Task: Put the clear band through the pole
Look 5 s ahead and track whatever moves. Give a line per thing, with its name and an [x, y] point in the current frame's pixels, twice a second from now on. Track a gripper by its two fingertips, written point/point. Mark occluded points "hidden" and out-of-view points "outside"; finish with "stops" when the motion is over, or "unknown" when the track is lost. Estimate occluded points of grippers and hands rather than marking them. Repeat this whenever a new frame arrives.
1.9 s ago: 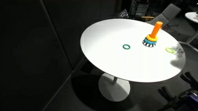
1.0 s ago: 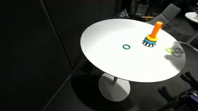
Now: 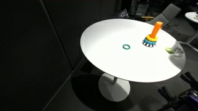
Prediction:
gripper: outside outside outside outside/[192, 33] [196, 43]/[183, 44] [190, 48]/[178, 49] [184, 50]/[173, 52] [181, 50]/[170, 52] [179, 50]/[169, 52] [177, 49]/[167, 50] [175, 48]/[164, 50]

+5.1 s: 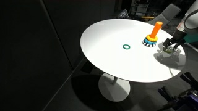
clear plastic ring: [175, 51] [175, 50] [175, 49] [179, 40] [183, 30] [182, 22] [176, 19] [170, 17] [166, 19] [166, 21] [165, 22]
gripper: [174, 48]/[164, 50] [173, 50]/[164, 51] [172, 48]/[169, 49] [176, 40]/[173, 40] [180, 30]/[176, 30] [180, 20]/[176, 20] [174, 15]/[170, 15] [166, 16]/[162, 16] [163, 18]/[160, 19] [163, 20]/[159, 21] [162, 21]/[159, 22]

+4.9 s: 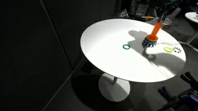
clear plastic ring: [166, 22] [164, 23] [163, 31] [162, 40] [161, 42] stops
gripper: [163, 21]/[159, 22] [162, 22]/[158, 22] [166, 20]/[155, 22] [167, 20]/[154, 22] [168, 20]/[155, 22] [173, 20]/[159, 21] [180, 21]/[166, 22] [182, 27]/[169, 28] [177, 35]/[164, 36] [174, 40]/[162, 41] [173, 41]/[162, 42]

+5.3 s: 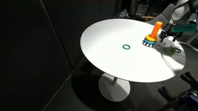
clear plastic ring: [161, 43] [161, 43] [162, 40] [164, 32] [164, 24] [163, 17] [161, 16] [161, 17] [163, 18] [162, 20] [162, 21]
gripper: [173, 42]/[161, 42] [171, 44]/[162, 44] [168, 43]/[165, 43] [169, 33]/[166, 33] [171, 25]/[167, 25] [169, 18]/[165, 18] [167, 16]/[163, 16] [167, 18]/[164, 18] [169, 19]/[165, 19] [169, 20]/[165, 20] [168, 22]/[164, 22]

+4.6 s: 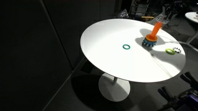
clear plastic ring: [162, 20] [162, 21] [162, 22] [161, 22] [160, 23] [159, 24] stops
gripper: [169, 20]/[165, 21] [168, 22]/[164, 22] [168, 22]/[165, 23] [168, 22]/[164, 23] [166, 23]/[163, 23] [166, 23]/[163, 23] [170, 22]/[160, 22] [171, 22]/[159, 22] [170, 20]/[158, 21] [170, 17]/[158, 18] [172, 16]/[160, 17]

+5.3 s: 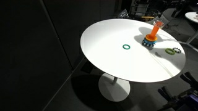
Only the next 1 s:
clear plastic ring: [158, 24] [153, 35] [153, 36]

